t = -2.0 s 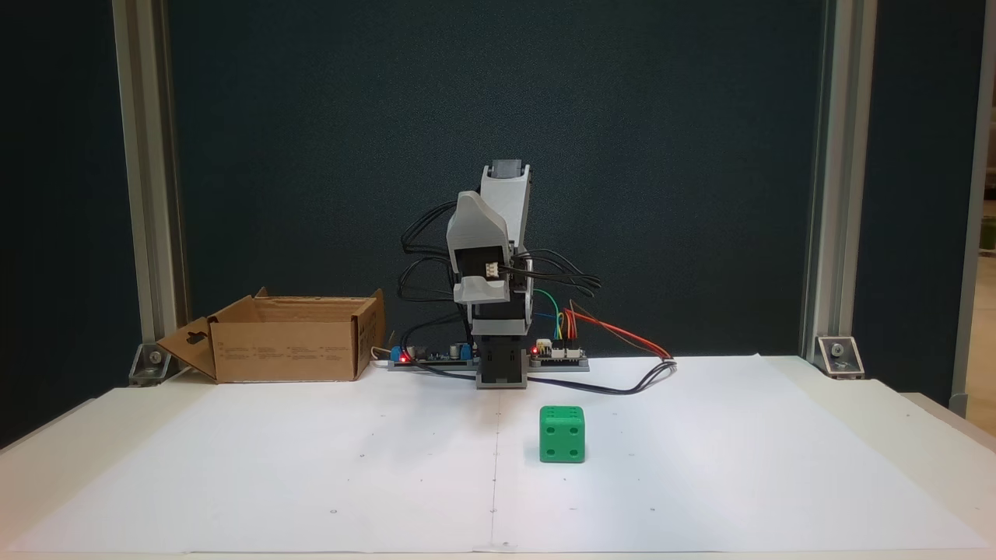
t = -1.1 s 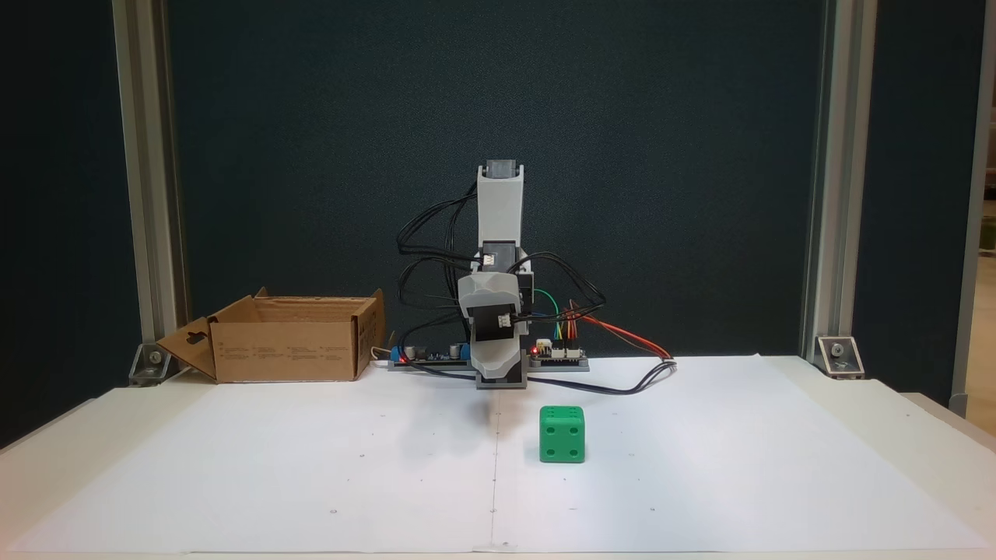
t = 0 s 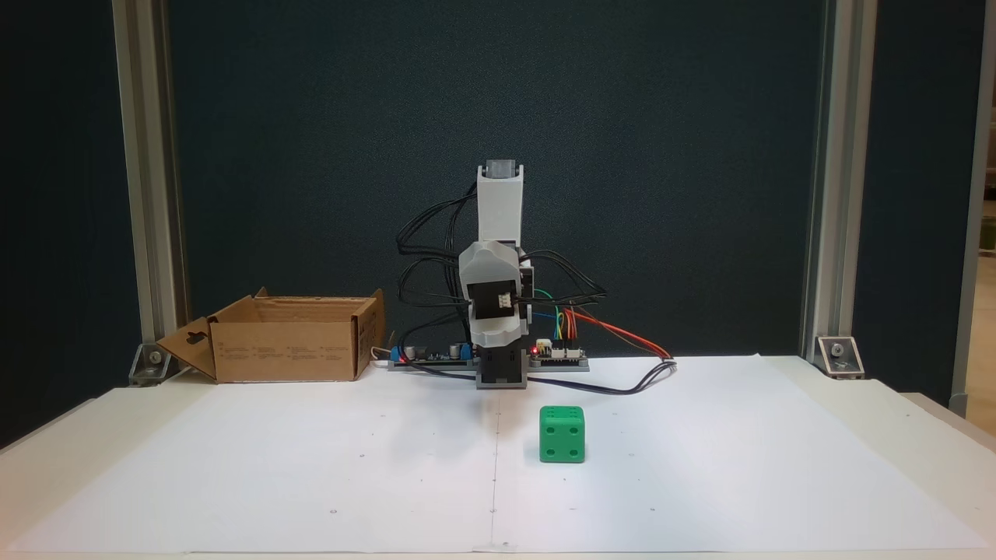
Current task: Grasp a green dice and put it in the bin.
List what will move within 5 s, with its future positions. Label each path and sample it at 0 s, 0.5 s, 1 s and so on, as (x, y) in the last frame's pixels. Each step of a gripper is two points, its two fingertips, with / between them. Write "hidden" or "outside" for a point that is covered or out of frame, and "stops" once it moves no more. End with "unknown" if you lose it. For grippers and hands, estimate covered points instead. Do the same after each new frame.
gripper: (490, 252)/(498, 318) (486, 214)/(494, 284) (522, 220)/(529, 272) (522, 304)/(532, 301) (535, 333)/(542, 322) (549, 374)/(553, 356) (551, 397)/(561, 379) (565, 414)/(571, 392) (575, 428)/(575, 407) (571, 436)/(571, 413) (569, 462)/(569, 433)

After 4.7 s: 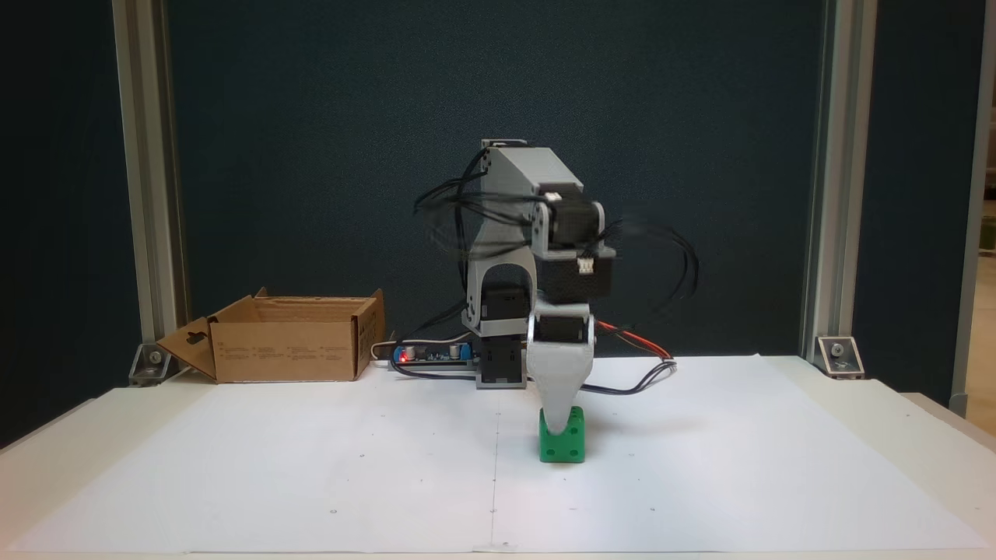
green dice: (562, 434) (562, 434) (562, 434) (562, 433) (553, 394) (491, 238) (361, 217) (297, 277) (271, 328) hidden hidden
gripper: (569, 446)/(570, 420) (570, 468)/(570, 439) (571, 475)/(572, 448) (566, 478)/(567, 457) (564, 456)/(566, 443) (489, 264)/(501, 270) (312, 196)/(335, 211) (269, 275)/(291, 283) (248, 283)/(294, 296) (217, 158)/(265, 204) (480, 230)/(489, 275)

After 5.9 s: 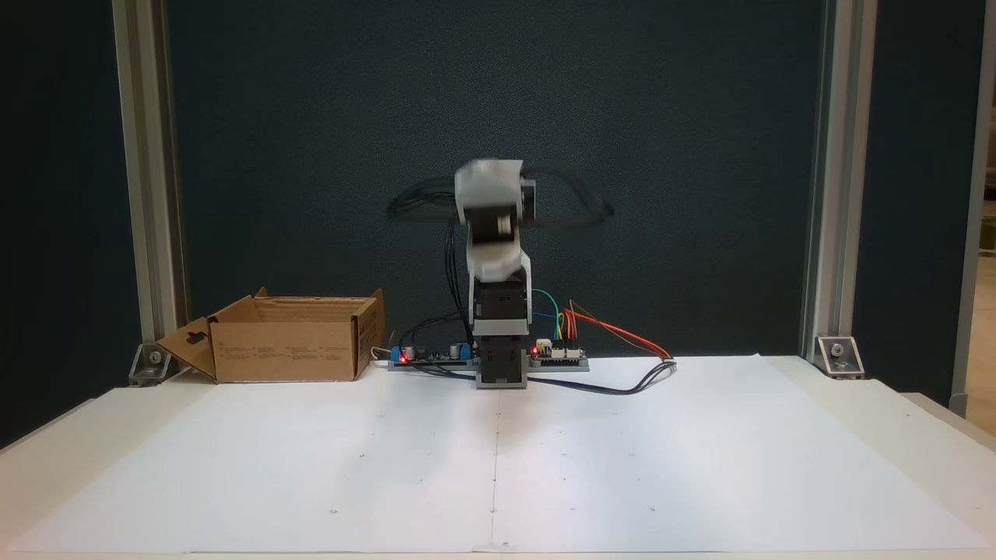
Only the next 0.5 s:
gripper: (490, 141)/(497, 218) (492, 249)/(499, 315)

